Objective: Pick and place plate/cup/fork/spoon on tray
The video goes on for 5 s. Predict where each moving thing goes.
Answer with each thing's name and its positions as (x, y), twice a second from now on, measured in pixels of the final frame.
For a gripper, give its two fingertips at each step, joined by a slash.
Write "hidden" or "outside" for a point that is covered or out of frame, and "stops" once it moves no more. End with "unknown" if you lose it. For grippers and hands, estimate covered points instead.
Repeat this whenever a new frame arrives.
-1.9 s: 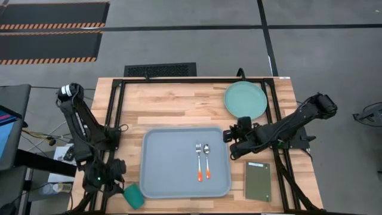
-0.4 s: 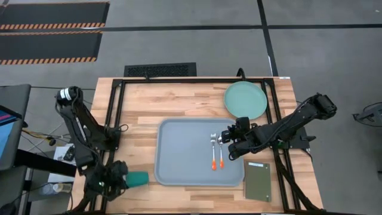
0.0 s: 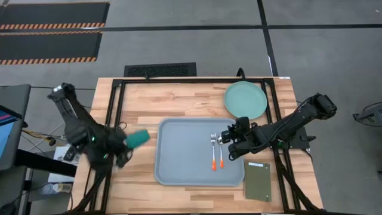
green cup: (137, 139) (147, 116) (160, 105) (168, 100) hidden hidden hidden hidden hidden hidden hidden
robot's left gripper: (133, 148)/(133, 148) (140, 125)/(140, 125) (150, 107)/(150, 107) (159, 103)/(159, 103) (164, 107)/(164, 107) (163, 103)/(163, 103) (160, 103)/(160, 103) (160, 105)/(160, 106) (163, 104)/(161, 107) (164, 100)/(161, 108) (163, 93)/(162, 103)

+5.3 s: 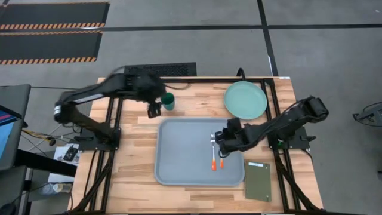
grey-blue tray: (199, 152) (199, 152) (199, 152) (199, 152) (198, 152) (196, 152) (187, 155) (183, 157) stops
orange-handled fork: (213, 152) (213, 152) (213, 152) (213, 152) (212, 152) (210, 153) (201, 155) (197, 156) stops
orange-handled spoon: (221, 151) (221, 151) (221, 151) (221, 151) (220, 151) (218, 152) (209, 154) (205, 155) stops
robot's left gripper: (160, 93)/(162, 103) (159, 95)/(160, 106) (158, 98)/(160, 108) (161, 99)/(162, 110) (165, 110)/(165, 119) (163, 111)/(163, 120) (164, 116)/(165, 125) (163, 115)/(165, 123) (142, 123)/(146, 128) (142, 128)/(145, 133) (142, 126)/(145, 131)
robot's right gripper: (222, 127)/(227, 126) (226, 119)/(227, 119) (223, 116)/(223, 116) (243, 124)/(243, 124) (246, 130)/(246, 130) (240, 131)/(240, 131) (230, 134)/(230, 134) (225, 136)/(225, 136) (213, 121)/(214, 121) (178, 94)/(182, 91) (168, 99)/(174, 95)

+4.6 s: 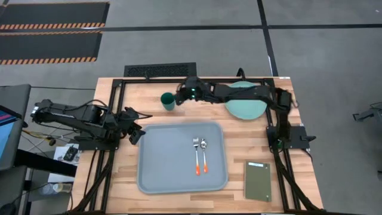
green cup: (168, 102) (169, 102) (170, 100) (168, 99) (166, 98) (165, 97) (165, 101) (165, 102) (169, 105) (176, 111) (178, 111)
robot's right gripper: (176, 92)/(181, 89) (168, 99)/(174, 95) (168, 98)/(174, 95) (169, 99)/(174, 95) (169, 94)/(174, 91) (168, 92)/(173, 89) (168, 97)/(173, 94) (171, 98)/(171, 98) (173, 101)/(173, 101) (177, 101)/(177, 101) (174, 122)/(177, 115)

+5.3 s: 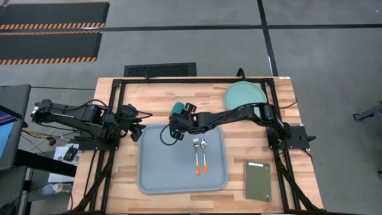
green cup: (177, 111) (177, 111) (176, 111) (175, 111) (169, 115) (167, 116) (167, 114) (167, 113) (169, 110) stops
robot's left gripper: (142, 121)/(146, 126) (142, 120)/(146, 125) (142, 119)/(146, 124) (142, 119)/(146, 124) (142, 118)/(146, 123) (149, 125)/(153, 129) (154, 119)/(157, 123) (158, 115)/(161, 119) (161, 113)/(164, 117) (170, 115)/(170, 115) (167, 117)/(167, 117)
robot's right gripper: (175, 122)/(178, 114) (175, 119)/(179, 112) (175, 117)/(179, 110) (173, 119)/(176, 112) (174, 119)/(177, 113) (170, 124)/(173, 117) (168, 124)/(170, 117) (168, 126)/(169, 119) stops

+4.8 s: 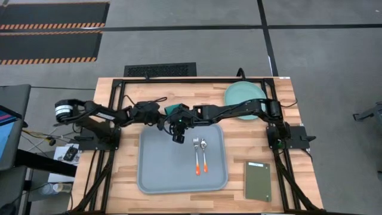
green cup: (174, 111) (165, 109) (159, 106) hidden hidden hidden hidden hidden hidden hidden hidden
robot's left gripper: (171, 118)/(171, 118) (161, 117)/(161, 117) (150, 112)/(150, 112) (150, 109)/(150, 109) (145, 110)/(145, 110) (148, 114)/(148, 114) (150, 115)/(150, 115) (152, 115)/(152, 115) (152, 117)/(152, 117) (155, 112)/(153, 114) (156, 109)/(152, 114)
robot's right gripper: (169, 129)/(170, 123) (169, 127)/(171, 121) (173, 122)/(175, 116) (176, 124)/(177, 118) (179, 125)/(180, 119) (182, 128)/(183, 122) (189, 136)/(190, 130) (186, 131)/(188, 125) stops

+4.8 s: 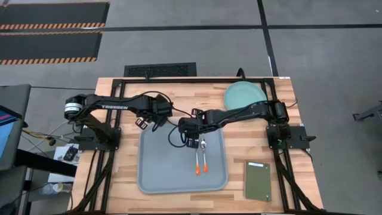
robot's left gripper: (156, 110)/(152, 114) (155, 106)/(151, 112) (149, 105)/(149, 112) (136, 106)/(136, 114) (134, 105)/(135, 113) (134, 104)/(135, 112) (132, 97)/(134, 105) (129, 95)/(132, 102) stops
robot's right gripper: (187, 134)/(188, 127) (185, 128)/(186, 121) (179, 130)/(180, 122) (155, 118)/(156, 109) (159, 125)/(159, 114) (162, 117)/(162, 113) (162, 117)/(162, 117) (161, 135)/(161, 135) (166, 139)/(166, 138) stops

